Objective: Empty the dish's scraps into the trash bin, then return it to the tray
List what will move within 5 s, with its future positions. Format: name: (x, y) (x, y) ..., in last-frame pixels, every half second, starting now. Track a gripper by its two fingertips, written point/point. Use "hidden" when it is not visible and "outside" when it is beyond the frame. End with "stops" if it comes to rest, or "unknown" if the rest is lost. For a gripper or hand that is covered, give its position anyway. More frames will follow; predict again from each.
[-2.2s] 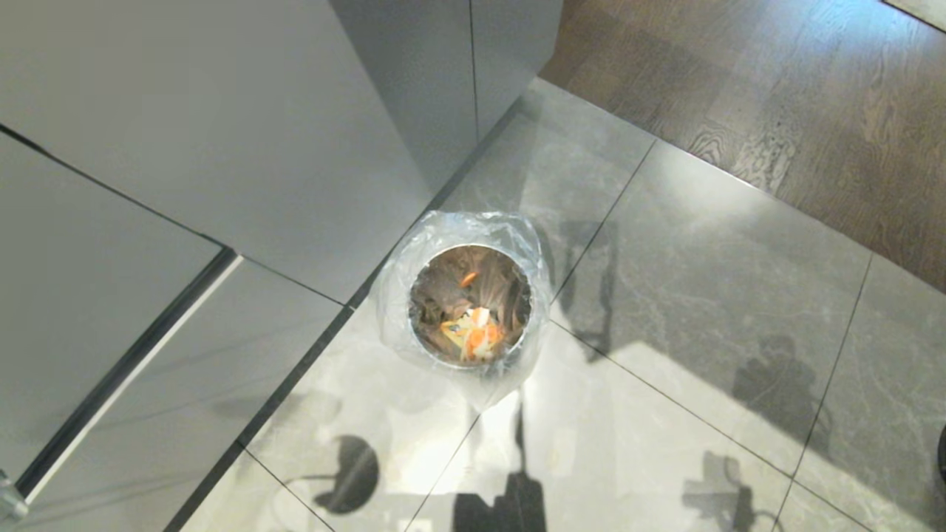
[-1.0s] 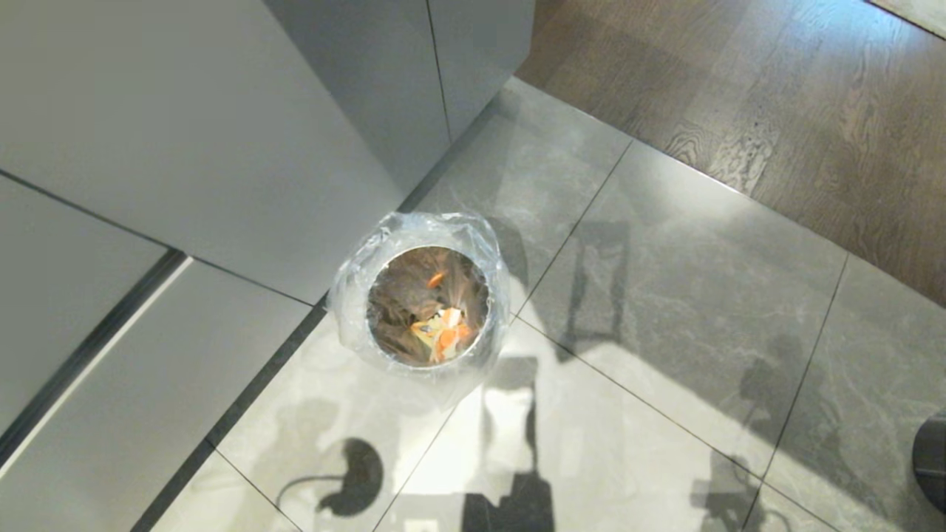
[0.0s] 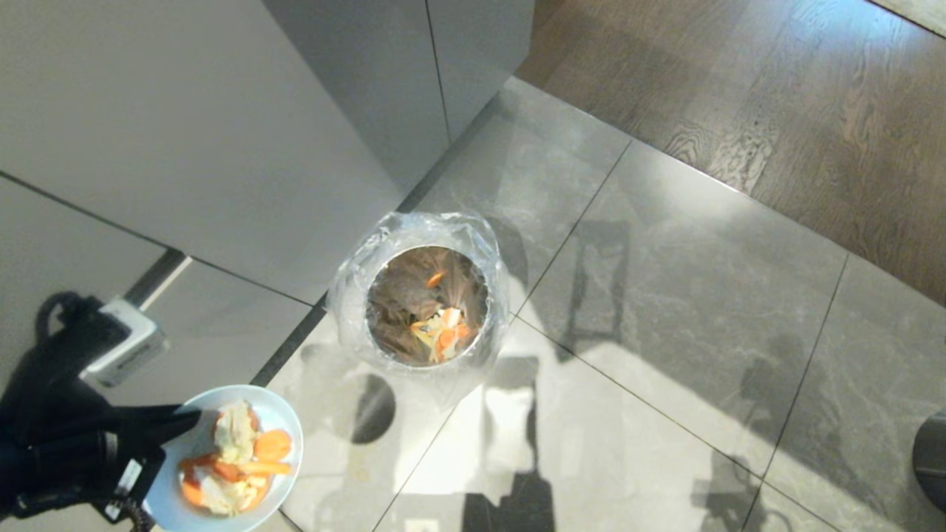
light blue bowl: (222, 461) (284, 403) (330, 364) (367, 334) (404, 304) (418, 277) (416, 263) (416, 254) (426, 232) (418, 205) (389, 215)
carrot and cabbage scraps: (232, 461) (290, 404) (334, 365) (371, 335) (409, 304) (422, 277) (426, 272) (433, 279) (443, 312) (443, 328) (442, 331)
robot's left gripper: (196, 417)/(198, 419) (257, 366)/(259, 368) (329, 296)/(331, 297) (370, 255)/(371, 257) (407, 257)/(408, 259) (425, 241)/(425, 243) (439, 219)/(438, 220) (439, 242)/(438, 243) (462, 220)/(461, 221) (450, 196)/(449, 198) (419, 201)/(418, 202)

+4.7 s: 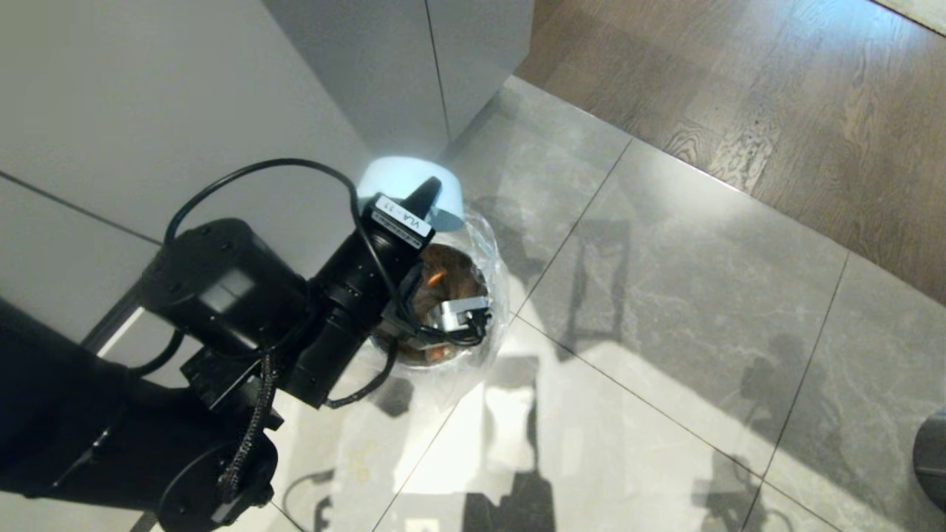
light blue bowl: (409, 195) (373, 236) (358, 315) (282, 361) (203, 458) (179, 518) (189, 527) (154, 524) (132, 523) stops
robot's left gripper: (442, 187)/(441, 189) (402, 219)/(401, 221) (378, 280)/(378, 282) (287, 318)/(287, 321) (177, 407)/(179, 409) (122, 510)/(125, 512) outside outside outside stops

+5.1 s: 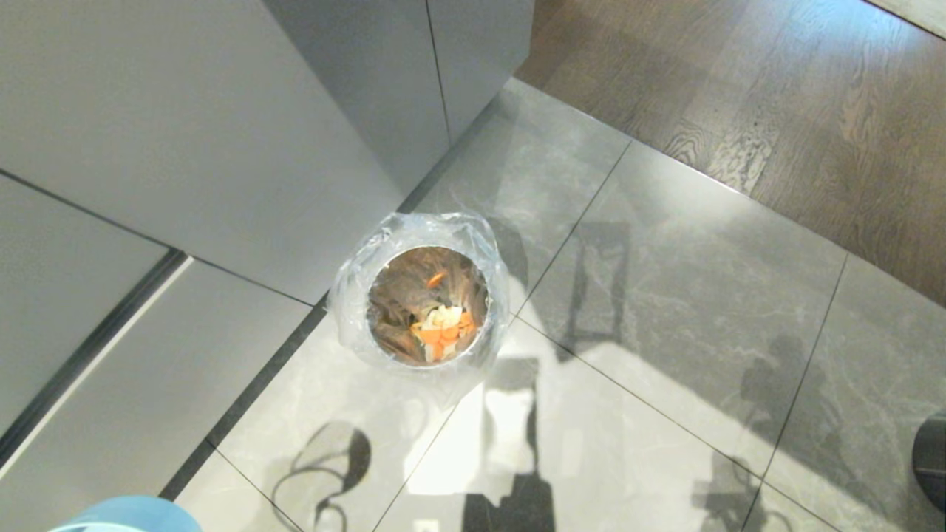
carrot and cabbage scraps: (442, 331) (442, 338) (443, 354) (445, 371) (445, 389) (446, 407) (447, 423) (448, 430) stops

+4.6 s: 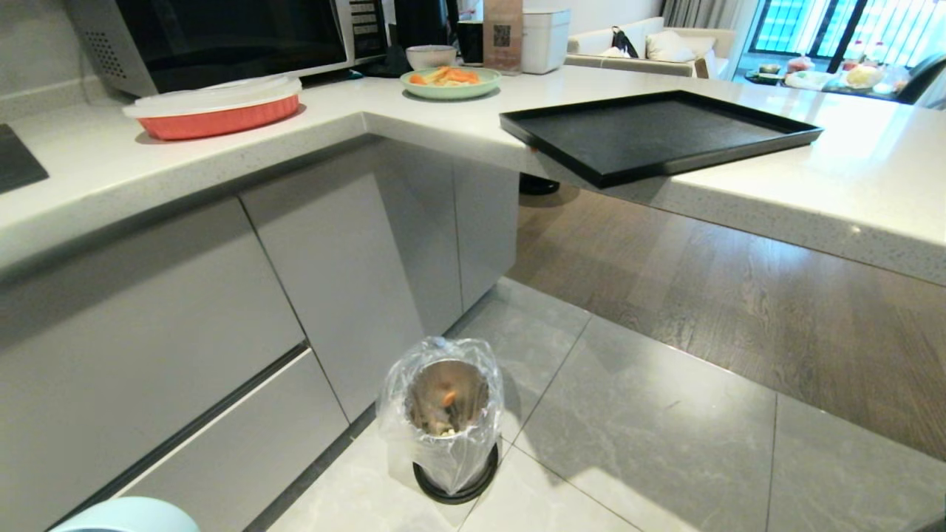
carrot and cabbage scraps: (448, 433) (446, 433) (445, 433) (365, 458) hidden hidden hidden hidden hidden hidden hidden

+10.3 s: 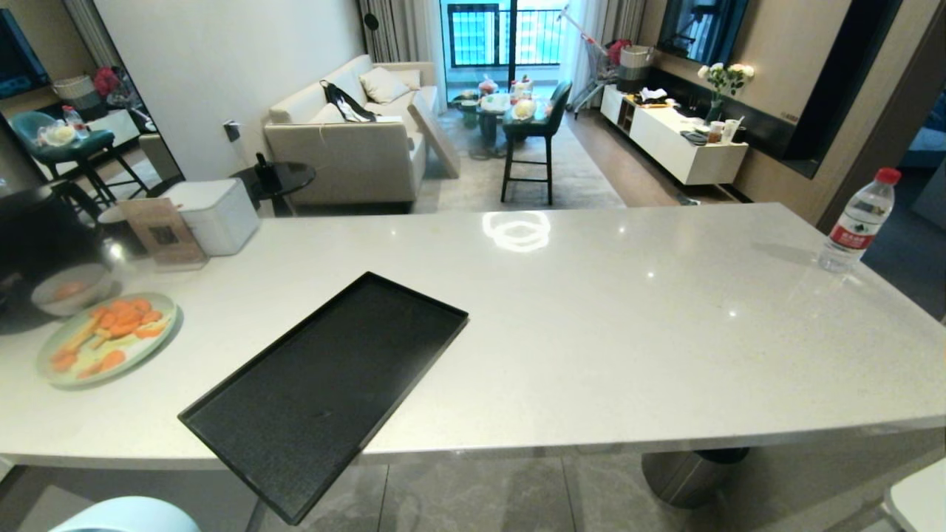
light blue bowl: (126, 523) (126, 523) (139, 526) (157, 519) (232, 430) (269, 397) (300, 372) (331, 347) stops
robot's left gripper: outside outside outside outside (202, 399)/(204, 400) (290, 331)/(292, 332) (319, 325)/(320, 326) (314, 329)/(315, 330) (311, 335)/(312, 335) (302, 333)/(321, 339) (288, 319)/(325, 331)

